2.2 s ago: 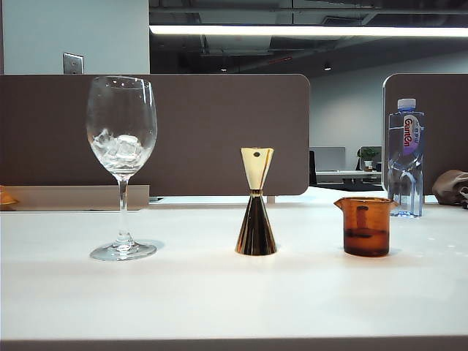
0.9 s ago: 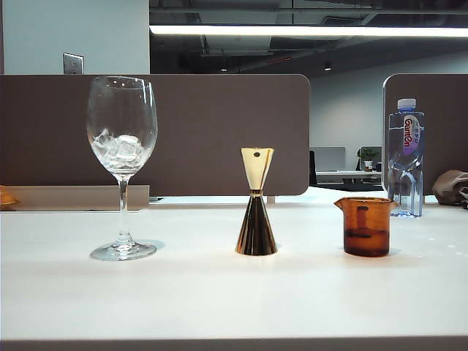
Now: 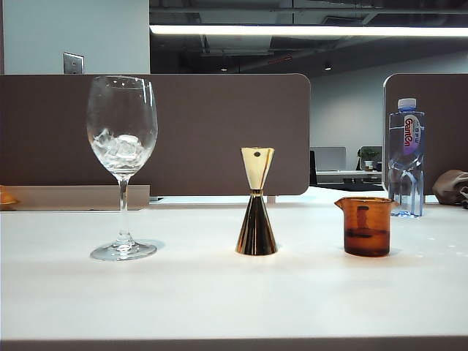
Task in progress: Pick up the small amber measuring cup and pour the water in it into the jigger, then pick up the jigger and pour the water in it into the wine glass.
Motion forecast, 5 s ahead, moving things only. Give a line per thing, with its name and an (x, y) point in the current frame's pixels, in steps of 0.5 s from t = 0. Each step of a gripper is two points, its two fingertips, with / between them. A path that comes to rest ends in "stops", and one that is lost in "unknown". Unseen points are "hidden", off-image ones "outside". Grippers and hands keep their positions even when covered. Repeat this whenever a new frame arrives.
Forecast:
small amber measuring cup: (366, 227) (366, 227) (366, 227) (366, 227) (366, 227) (363, 227) (365, 226) (366, 226) (370, 225) (376, 225) (380, 224)
robot's right gripper: outside (432, 176)/(442, 182) (385, 230)/(407, 231) (371, 234)/(413, 232) (352, 237)/(405, 230) (335, 228)/(387, 226) (336, 231)/(387, 230) (332, 231)/(383, 232) (348, 233)/(387, 234) stops

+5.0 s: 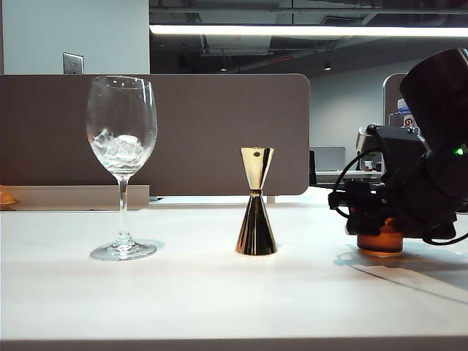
small amber measuring cup: (380, 224) (384, 208) (382, 175) (363, 134) (326, 101) (299, 112) (302, 122) (297, 122) (293, 115) (290, 107) (292, 106)
robot's right gripper: (351, 234)/(386, 236) (354, 220)/(389, 223) (351, 188)/(385, 190) (335, 148)/(368, 150) (299, 114)/(329, 115) (275, 131)/(304, 127) (279, 142)/(305, 132) (275, 145)/(296, 128) (273, 137)/(289, 116) (272, 134)/(282, 110) (276, 136)/(283, 109)

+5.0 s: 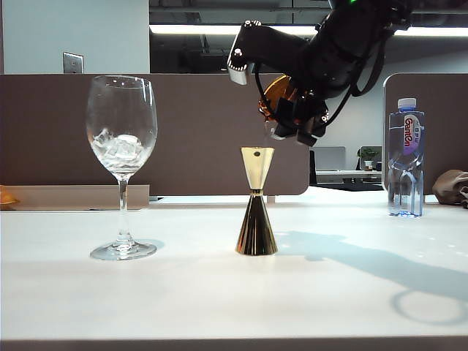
small amber measuring cup: (292, 106) (292, 105) (285, 87) (286, 93) (294, 111) (341, 145) (374, 179) (388, 209) (388, 223) (388, 225) (387, 227)
robot's right gripper: (277, 136)/(283, 109) (278, 136)/(282, 109) (270, 115)/(274, 86) (270, 121)/(277, 95) (274, 132)/(299, 120) (311, 174)/(343, 172) (354, 187)/(388, 192) (362, 211)/(396, 216) (357, 231)/(392, 236) (355, 235)/(394, 240) (347, 237)/(411, 245)

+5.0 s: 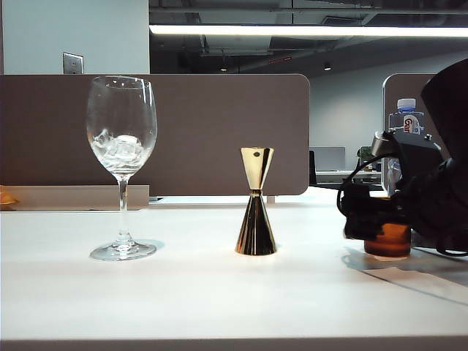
robot's right gripper: (347, 237)/(410, 245) (363, 238)/(429, 243) (411, 197)/outside outside outside (307, 148)/(319, 151) (258, 170)/(289, 174) (241, 180)/(272, 183) (240, 198)/(269, 200) (237, 200)/(259, 201) (239, 196)/(249, 197)

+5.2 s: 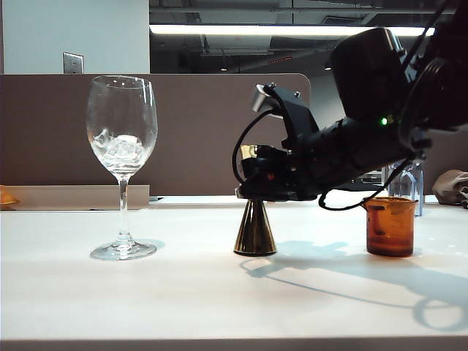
gold metal jigger: (255, 200) (244, 129) (213, 63) (186, 62) (191, 80) (189, 83) (184, 84) (186, 80) (183, 68) (177, 49) (173, 31)
robot's right gripper: (240, 196)/(248, 196) (233, 115)/(240, 116) (197, 59)/(205, 60) (169, 59)/(177, 60) (176, 84)/(184, 81) (180, 91)/(185, 86) (173, 87)/(177, 81) (174, 87)/(177, 80) (171, 73)/(171, 65) (169, 64)/(169, 55) (163, 31)/(162, 21)

